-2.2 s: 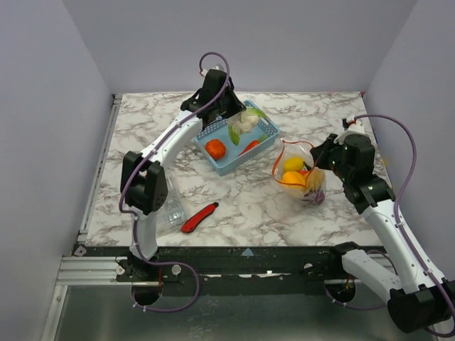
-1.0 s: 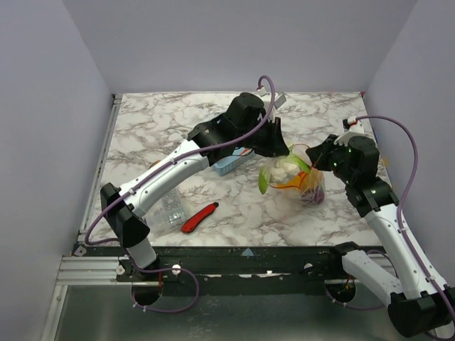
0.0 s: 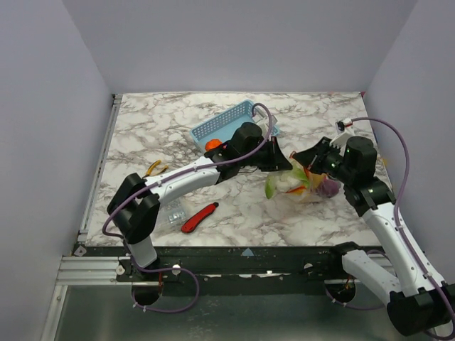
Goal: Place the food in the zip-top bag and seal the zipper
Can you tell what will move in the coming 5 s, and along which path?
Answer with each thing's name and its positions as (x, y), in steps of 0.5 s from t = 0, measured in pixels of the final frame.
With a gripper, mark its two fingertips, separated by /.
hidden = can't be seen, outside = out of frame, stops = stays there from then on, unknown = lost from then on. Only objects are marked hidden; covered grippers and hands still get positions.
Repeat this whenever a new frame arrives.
white cauliflower with green leaves: (288, 181) (279, 179) (270, 174) (274, 178) (265, 175) (263, 174) (265, 173) (269, 171) (272, 167) (272, 168) (273, 159)
clear zip-top bag with orange zipper: (308, 180) (292, 180) (287, 181) (283, 192) (275, 188) (279, 188) (281, 187) (283, 185) (277, 180) (268, 183) (271, 175)
robot's left gripper: (290, 166)/(291, 166) (282, 161)/(283, 161) (277, 154)/(278, 154) (285, 170)/(290, 170) (260, 159)/(269, 161) (244, 171)/(248, 170) (250, 179)/(254, 177) (256, 172)/(259, 171) (259, 167)/(259, 167) (258, 172)/(258, 172) (253, 163)/(253, 163)
robot's right gripper: (293, 155)/(293, 155) (281, 158)/(281, 158) (275, 157)/(275, 157) (278, 154)/(278, 154) (278, 156)/(278, 156) (278, 157)/(278, 157) (278, 157)/(278, 157) (278, 158)/(278, 158) (296, 150)/(296, 150) (297, 164)/(297, 164) (299, 158)/(299, 158)

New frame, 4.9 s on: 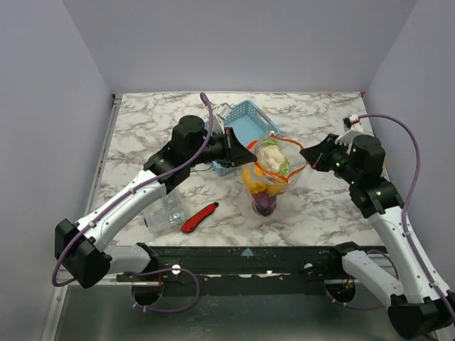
white cauliflower with green leaves: (272, 158) (274, 161) (271, 173) (277, 173) (277, 173) (273, 170) (267, 181) (262, 185) (262, 185) (264, 184) (265, 186)
clear zip-top bag with orange zipper: (272, 175) (269, 174) (264, 181) (272, 185) (272, 185) (266, 178) (256, 180) (250, 182) (250, 183) (251, 183) (253, 186)
robot's left gripper: (256, 157)/(256, 157) (256, 156)/(256, 156) (256, 170)/(256, 170) (254, 153)/(262, 155) (246, 152)/(259, 156) (261, 158)/(261, 158) (268, 159)/(268, 159) (258, 161)/(266, 162) (267, 157)/(273, 158) (256, 160)/(263, 161) (254, 168)/(261, 172)
robot's right gripper: (302, 150)/(302, 150) (293, 152)/(293, 152) (287, 166)/(287, 166) (289, 159)/(289, 159) (289, 160)/(289, 160) (285, 160)/(285, 160) (258, 167)/(258, 167) (256, 168)/(256, 168) (256, 168)/(257, 169) (260, 161)/(264, 163) (263, 156)/(267, 159)

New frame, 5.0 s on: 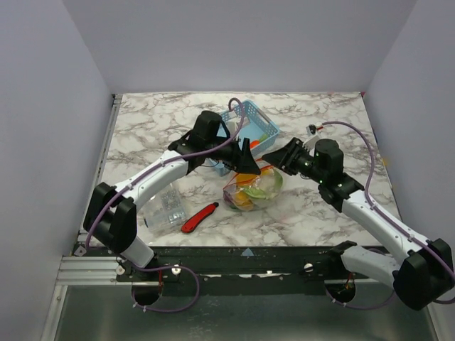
white cauliflower with green leaves: (265, 186) (265, 186) (261, 178) (262, 177) (261, 179) (260, 181) (260, 183) stops
clear zip-top bag with orange zipper: (253, 186) (253, 184) (249, 178) (250, 178) (249, 179) (248, 180) (248, 183) stops
robot's left gripper: (253, 168)/(261, 172) (252, 167)/(252, 167) (244, 159)/(244, 159) (246, 159)/(246, 159) (246, 159)/(246, 159) (246, 164)/(246, 164) (246, 161)/(254, 168) (269, 146)/(275, 157) (281, 155)/(284, 162) (280, 153)/(284, 160) (281, 157)/(281, 157)
robot's right gripper: (263, 156)/(267, 158) (268, 142)/(275, 144) (289, 143)/(297, 142) (288, 158)/(288, 157) (277, 156)/(282, 152) (276, 160)/(278, 158) (276, 161)/(276, 161) stops

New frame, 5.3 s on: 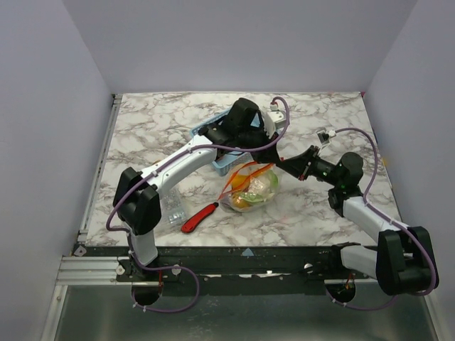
clear zip-top bag with orange zipper: (250, 187) (247, 187) (244, 186) (243, 188) stops
robot's left gripper: (279, 160)/(279, 160) (270, 161)/(271, 162) (271, 157)/(272, 158) (273, 165)/(273, 166) (274, 168)/(274, 168) (270, 166)/(270, 166) (261, 171)/(262, 172) (264, 168)/(264, 168) stops
robot's right gripper: (278, 162)/(278, 162) (277, 162)/(277, 162) (275, 167)/(277, 161) (271, 172)/(272, 164) (265, 172)/(265, 172) (269, 168)/(269, 168) (272, 161)/(272, 161) (267, 167)/(270, 159) (266, 168)/(266, 167) (266, 167)/(266, 167) (280, 151)/(280, 151)

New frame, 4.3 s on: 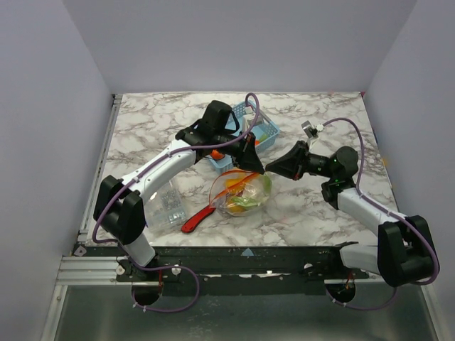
white cauliflower with green leaves: (255, 190) (254, 189) (254, 189) (253, 188) (253, 188) (253, 188) (253, 188) (254, 188) (257, 184) (265, 178) (274, 175)
clear zip-top bag with orange zipper: (241, 192) (241, 191) (241, 190) (240, 190) (239, 190) (239, 190) (239, 190) (239, 189) (243, 186) (254, 181) (262, 178)
robot's left gripper: (264, 170)/(264, 170) (264, 167)/(265, 167) (263, 169)/(263, 170) (261, 168)/(261, 168) (261, 165)/(261, 166) (261, 165)/(261, 166) (262, 167)/(262, 167) (261, 165)/(261, 165) (261, 162)/(262, 163) (252, 169)/(252, 170) (242, 182)/(243, 182)
robot's right gripper: (265, 168)/(265, 168) (277, 153)/(277, 153) (269, 164)/(272, 161) (270, 150)/(282, 144) (270, 170)/(277, 160) (265, 171)/(268, 160) (262, 173)/(262, 166) (260, 166)/(260, 166) (270, 158)/(270, 158) (283, 149)/(283, 149) (293, 150)/(293, 150)

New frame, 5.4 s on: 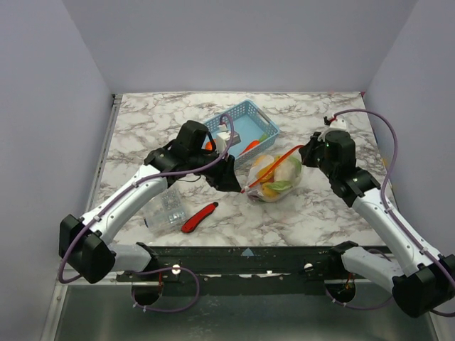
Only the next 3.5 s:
white cauliflower with green leaves: (286, 173) (294, 175) (305, 173) (325, 153) stops
clear zip-top bag with orange zipper: (274, 176) (280, 176) (296, 171) (316, 156) stops
robot's left gripper: (237, 184)/(241, 189) (230, 162)/(238, 170) (224, 160)/(233, 169) (217, 157)/(227, 167) (206, 153)/(219, 165) (163, 141)/(188, 158) (111, 147)/(144, 161) (97, 149)/(132, 159)
robot's right gripper: (301, 148)/(301, 148) (313, 153)/(313, 153) (332, 154)/(332, 154) (356, 163)/(356, 163) (350, 150)/(367, 161) (310, 120)/(335, 129) (341, 132)/(364, 132) (341, 130)/(364, 133)

